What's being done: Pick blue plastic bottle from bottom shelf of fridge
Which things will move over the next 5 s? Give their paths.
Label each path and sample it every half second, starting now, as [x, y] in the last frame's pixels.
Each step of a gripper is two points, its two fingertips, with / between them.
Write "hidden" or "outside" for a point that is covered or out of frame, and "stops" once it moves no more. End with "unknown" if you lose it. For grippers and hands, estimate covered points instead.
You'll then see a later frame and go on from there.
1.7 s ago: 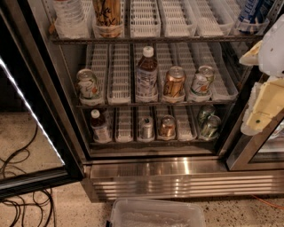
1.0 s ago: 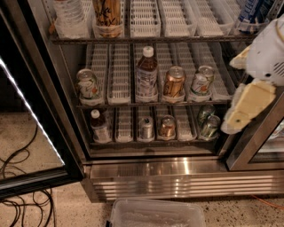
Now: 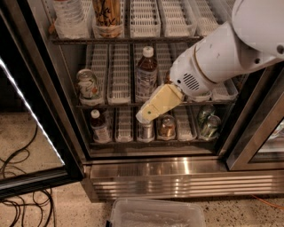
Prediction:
robot gripper with yellow fingers: [139, 120]/[168, 74] [129, 125]/[160, 81] [101, 149]/[134, 104] [74, 172]/[112, 124] [71, 176]/[114, 125] [72, 174]/[116, 125] [90, 166]/[140, 125] [108, 155]/[163, 124] [109, 148]/[166, 122] [101, 152]/[157, 127] [87, 161]/[142, 133]

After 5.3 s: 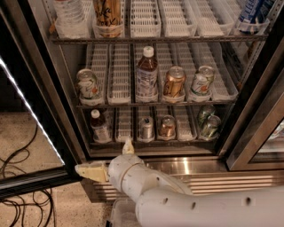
robot gripper with yellow fingers: [76, 168]/[129, 138] [60, 172]/[113, 140] [55, 173]/[107, 141] [61, 166]/[113, 139] [65, 157]/[116, 134] [69, 148]/[119, 127] [71, 142]/[118, 121] [75, 142]/[123, 123] [79, 141]/[127, 124] [82, 140]/[128, 124] [84, 138]/[129, 125]

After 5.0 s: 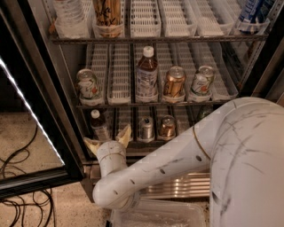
blue-labelled plastic bottle: [100, 127] [100, 127] [100, 127] [100, 127] [100, 127] [100, 127] [100, 127] [101, 128] [98, 128] [95, 128] [90, 130]
blue-labelled plastic bottle: [102, 116] [102, 116] [102, 116] [102, 116] [102, 116] [102, 116] [102, 116] [102, 116] [102, 117] [102, 118] [101, 123]
robot gripper with yellow fingers: [84, 138]/[129, 125] [87, 135]/[124, 125] [87, 133]/[120, 123] [87, 131]/[119, 121] [87, 127]/[118, 118] [87, 125]/[114, 117] [89, 125]/[110, 118] [89, 126]/[109, 119] [86, 126]/[107, 119] [83, 125]/[104, 117] [78, 127]/[100, 118]

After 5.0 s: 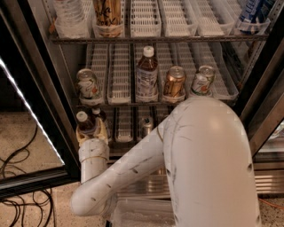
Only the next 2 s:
blue-labelled plastic bottle: [90, 130] [100, 130] [122, 127] [146, 124] [160, 122]
robot gripper with yellow fingers: [78, 127]/[100, 118] [88, 127]/[111, 118] [108, 122]/[134, 114] [132, 118]/[157, 111] [148, 118]/[171, 112]

